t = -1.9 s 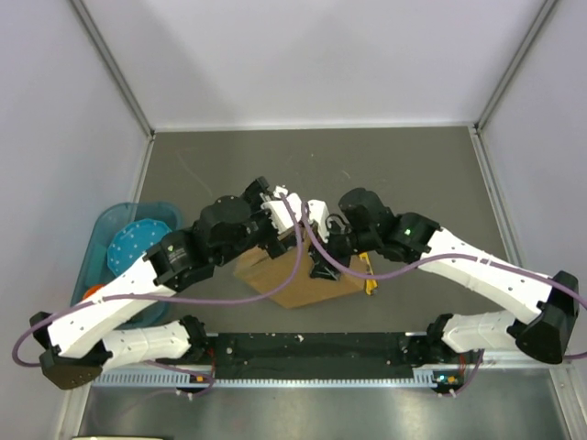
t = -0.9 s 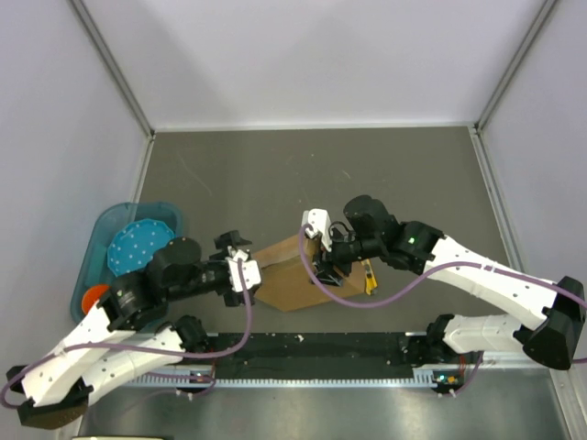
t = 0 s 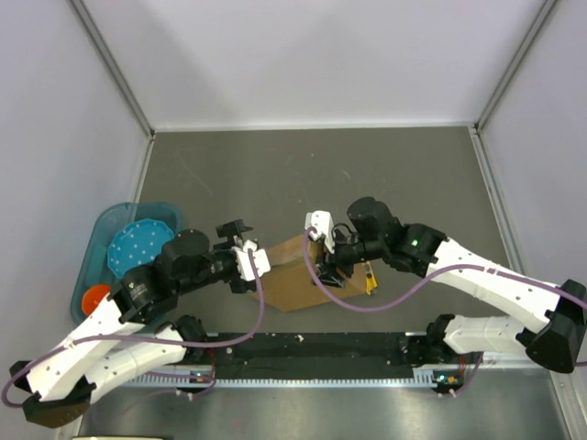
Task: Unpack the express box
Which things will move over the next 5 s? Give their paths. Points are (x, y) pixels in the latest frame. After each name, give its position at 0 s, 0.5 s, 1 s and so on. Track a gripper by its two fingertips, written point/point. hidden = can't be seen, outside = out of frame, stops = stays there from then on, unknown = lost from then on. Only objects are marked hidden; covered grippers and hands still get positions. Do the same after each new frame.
brown cardboard box: (297, 272) (298, 272) (298, 271) (298, 270) (298, 269) (298, 269) (299, 268) (300, 266) (301, 264) (302, 260) (302, 254)
robot's left gripper: (253, 230)/(264, 267) (258, 233)/(267, 272) (259, 233)/(268, 270) (254, 229)/(264, 266) (251, 225)/(262, 262) (258, 228)/(267, 266) (255, 227)/(266, 264) (264, 245)/(267, 253) (266, 251)/(266, 251) (265, 248)/(265, 248) (262, 242)/(262, 242)
robot's right gripper: (313, 281)/(315, 261) (313, 281)/(315, 261) (312, 281)/(315, 261) (312, 279)/(315, 259) (312, 279)/(315, 259) (312, 279)/(315, 259) (310, 277)/(313, 258) (309, 273)/(314, 254) (309, 272)/(314, 254) (310, 270)/(315, 250) (310, 267)/(315, 247)

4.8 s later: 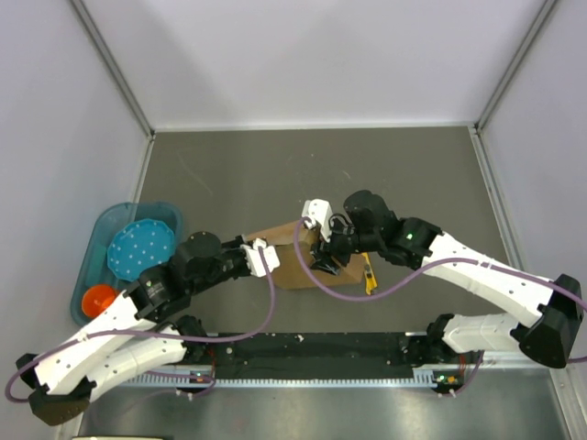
brown cardboard box: (302, 256) (302, 251) (295, 272) (294, 279) (293, 279) (293, 279) (294, 278) (294, 275) stops
robot's left gripper: (262, 243)/(262, 243) (259, 232)/(259, 232) (239, 206)/(239, 206) (231, 218)/(247, 255) (242, 257)/(246, 297) (246, 251)/(250, 289) (245, 248)/(250, 285) (243, 244)/(248, 281) (239, 239)/(245, 276) (240, 235)/(249, 271) (238, 226)/(251, 259)
robot's right gripper: (310, 267)/(315, 247) (310, 265)/(315, 245) (312, 291)/(311, 270) (311, 288)/(312, 267) (311, 287)/(312, 266) (311, 287)/(311, 266) (311, 288)/(312, 267) (310, 286)/(311, 265) (309, 284)/(310, 264) (309, 283)/(311, 263) (304, 279)/(307, 259)

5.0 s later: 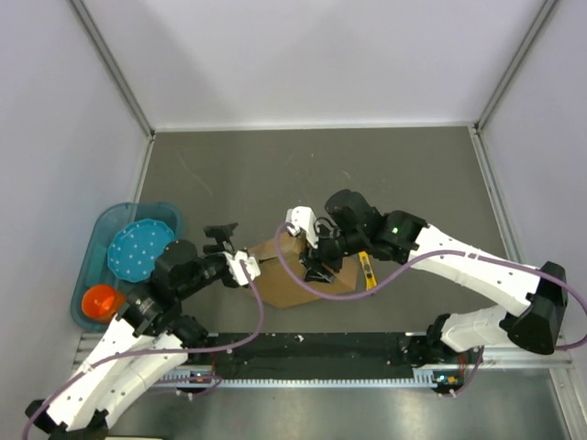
brown cardboard box: (293, 270) (293, 270) (285, 263) (267, 253) (267, 254) (282, 245) (288, 236) (279, 217) (279, 229) (287, 237) (286, 237)
pale green oblong item: hidden hidden hidden hidden hidden hidden hidden (262, 199) (272, 234) (279, 252) (278, 252)
robot's left gripper: (239, 225)/(252, 258) (250, 214)/(265, 246) (246, 206)/(267, 238) (230, 205)/(250, 224) (257, 218)/(259, 220) (271, 221)/(273, 223) (275, 208)/(275, 209) (263, 183)/(263, 183) (283, 195)/(283, 195) (294, 196)/(294, 196) (301, 201)/(301, 202)
robot's right gripper: (304, 279)/(306, 259) (309, 279)/(313, 260) (301, 271)/(304, 252) (283, 260)/(286, 241) (278, 262)/(282, 244) (293, 254)/(298, 234) (317, 246)/(342, 221) (322, 259)/(342, 228) (288, 255)/(303, 226) (286, 267)/(301, 235) (269, 262)/(282, 231)

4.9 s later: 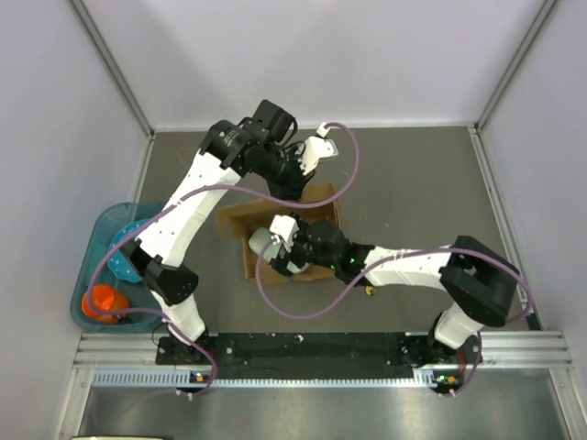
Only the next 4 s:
brown cardboard box: (286, 236) (289, 241) (292, 247) (286, 242) (283, 241) (283, 248) (290, 256) (294, 259) (294, 262)
pale green oblong item: (278, 251) (280, 255) (287, 263) (319, 252) (352, 239) (388, 222) (382, 220) stops
robot's left gripper: (300, 200)/(300, 200) (301, 202)/(301, 202) (298, 204)/(299, 207) (286, 211)/(287, 214) (279, 210)/(280, 213) (280, 226)/(281, 230) (290, 224)/(294, 246) (284, 215)/(289, 249) (244, 175)/(265, 208)
robot's right gripper: (269, 263)/(282, 232) (268, 265)/(280, 238) (279, 268)/(285, 255) (291, 260)/(298, 243) (353, 239)/(370, 227) (380, 213)/(398, 212) (372, 212)/(391, 211) (368, 206)/(399, 205) (363, 184)/(394, 181)

